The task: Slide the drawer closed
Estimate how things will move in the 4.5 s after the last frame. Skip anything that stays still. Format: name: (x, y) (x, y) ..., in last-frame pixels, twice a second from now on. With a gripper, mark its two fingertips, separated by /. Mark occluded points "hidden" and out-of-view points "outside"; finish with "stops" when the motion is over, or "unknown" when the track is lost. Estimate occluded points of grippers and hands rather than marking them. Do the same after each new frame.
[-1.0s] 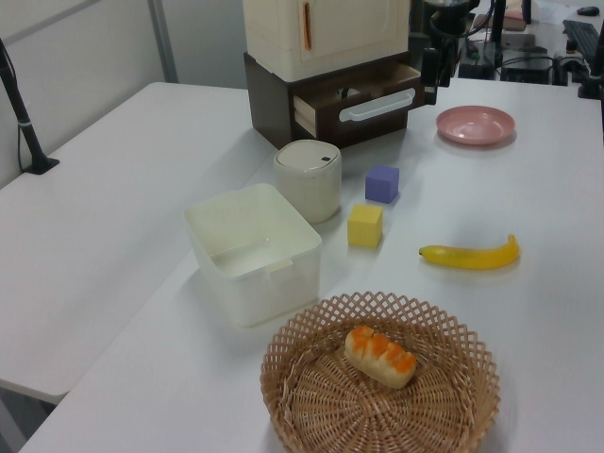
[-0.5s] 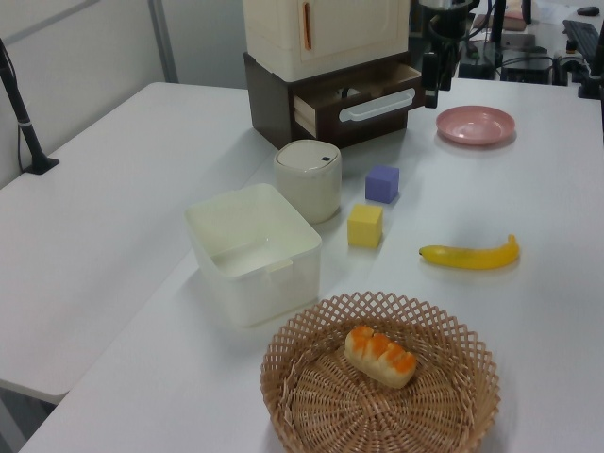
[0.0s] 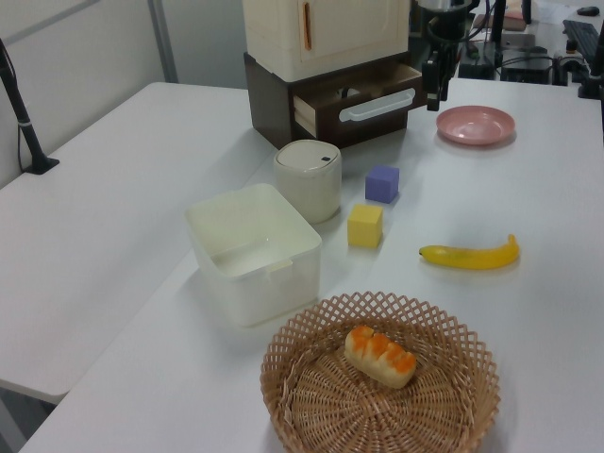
brown drawer with white handle: (359, 96) (359, 96) (359, 96) (350, 90) (341, 83) stops
gripper: (441, 99)/(432, 110) (430, 106)/(425, 109) (412, 107)/(409, 109) (384, 117)/(382, 118) (365, 83)/(363, 83) (363, 75)/(360, 76) (363, 77)/(361, 78) (370, 66)/(367, 67) (419, 106)/(413, 115) (435, 78)/(422, 96)

